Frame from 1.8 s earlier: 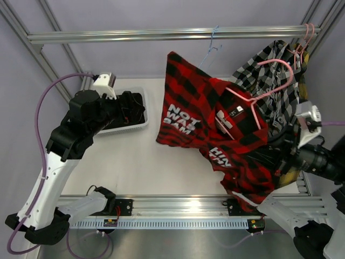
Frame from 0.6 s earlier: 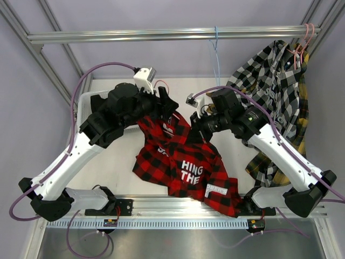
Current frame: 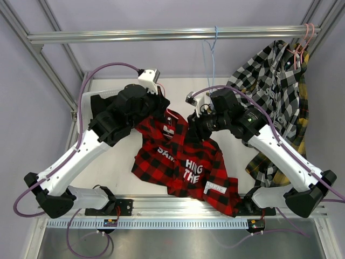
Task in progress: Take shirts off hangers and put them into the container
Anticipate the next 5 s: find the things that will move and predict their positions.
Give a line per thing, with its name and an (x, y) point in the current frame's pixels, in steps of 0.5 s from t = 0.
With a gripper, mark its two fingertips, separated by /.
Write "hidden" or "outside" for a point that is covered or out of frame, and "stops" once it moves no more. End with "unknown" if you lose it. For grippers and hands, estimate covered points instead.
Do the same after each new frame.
red and black plaid shirt: (183, 163) (186, 155) (188, 158) (187, 157) (186, 157) (185, 155) (183, 156) (183, 158) (185, 162) stops
pink wire hanger: (172, 124) (174, 123) (175, 124) (174, 123) (171, 125) (166, 126) (168, 127) (174, 127) (186, 126) (186, 117) (187, 116)
robot's left gripper: (168, 101)/(169, 101) (163, 101)/(164, 101) (167, 103)/(167, 103) (163, 103)/(163, 103) (158, 108)/(158, 108) (153, 112)/(154, 111) (149, 113)/(149, 113) (159, 112)/(159, 112) (170, 106)/(170, 106) (178, 97)/(178, 97) (181, 94)/(182, 94)
robot's right gripper: (183, 141)/(188, 135) (197, 125)/(214, 116) (179, 132)/(196, 127) (190, 125)/(193, 125) (207, 120)/(207, 120) (222, 119)/(222, 119) (214, 130)/(214, 130) (215, 141)/(216, 141) (218, 133)/(236, 133) (242, 125)/(264, 119) (199, 129)/(213, 118)

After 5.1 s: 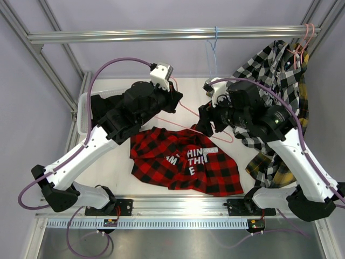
red and black plaid shirt: (184, 162) (184, 162) (184, 162) (184, 162) (184, 162) (184, 162) (184, 162) (185, 163) (186, 165) (160, 140) (137, 127)
pink wire hanger: (188, 116) (188, 113) (188, 110) (192, 96) (197, 81) (200, 70) (201, 70) (204, 69) (203, 69) (200, 70) (203, 70)
robot's left gripper: (182, 94)/(182, 94) (177, 93)/(182, 95) (149, 88)/(171, 95) (129, 123)/(150, 126) (130, 141)/(150, 142) (137, 146)/(156, 149) (158, 150)/(175, 154) (174, 154)/(191, 159) (182, 158)/(183, 159) (144, 119)/(145, 119) (112, 103)/(112, 103)
robot's right gripper: (196, 128)/(207, 118) (195, 124)/(195, 124) (198, 121)/(198, 121) (207, 81)/(207, 81) (199, 76)/(199, 76) (204, 83)/(204, 83) (208, 89)/(229, 90) (224, 106)/(247, 107) (225, 114)/(247, 114) (224, 112)/(246, 111) (221, 110)/(244, 108)

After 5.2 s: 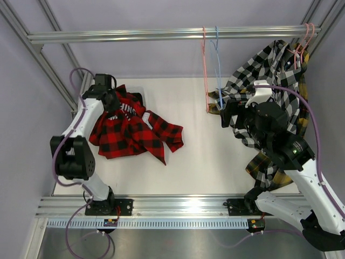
red and black plaid shirt: (132, 127) (131, 127) (130, 126) (129, 124) (128, 123) (128, 118) (127, 115) (126, 115) (125, 116) stops
pink wire hanger: (205, 70) (204, 70) (200, 70) (204, 70) (199, 70) (202, 70) (200, 70) (198, 70) (202, 70) stops
robot's left gripper: (117, 108)/(117, 108) (111, 116)/(127, 110) (112, 124)/(130, 117) (118, 151)/(134, 144) (127, 143)/(128, 143) (114, 111)/(114, 111) (119, 106)/(119, 106) (120, 117)/(125, 114) (103, 110)/(121, 102) (147, 128)/(165, 124) (159, 138)/(168, 136)
robot's right gripper: (221, 111)/(243, 108) (216, 118)/(237, 114) (213, 119)/(234, 114) (207, 125)/(226, 118) (205, 128)/(223, 121) (205, 127)/(224, 120) (208, 129)/(226, 121) (208, 130)/(226, 122) (204, 128)/(223, 121) (204, 127)/(222, 119) (206, 128)/(225, 120)

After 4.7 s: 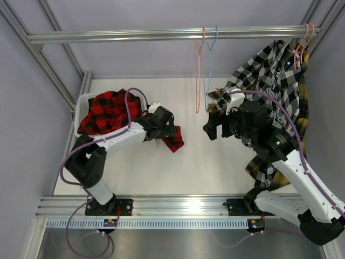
red and black plaid shirt: (123, 117) (121, 116) (114, 114) (114, 115) (115, 114) stops
robot's left gripper: (154, 136)/(171, 132) (159, 134)/(159, 134) (110, 104)/(110, 104) (106, 106)/(106, 106) (114, 115)/(117, 114) (100, 106)/(113, 100) (112, 130)/(120, 125) (112, 119)/(118, 115) (116, 127)/(124, 122) (105, 123)/(123, 115) (76, 114)/(98, 104)
robot's right gripper: (204, 127)/(222, 119) (207, 129)/(225, 121) (205, 130)/(222, 122) (204, 131)/(222, 122) (205, 132)/(222, 124) (202, 132)/(218, 123) (201, 132)/(217, 122) (204, 133)/(221, 123) (204, 126)/(222, 117) (211, 97)/(234, 93) (227, 95)/(251, 92)

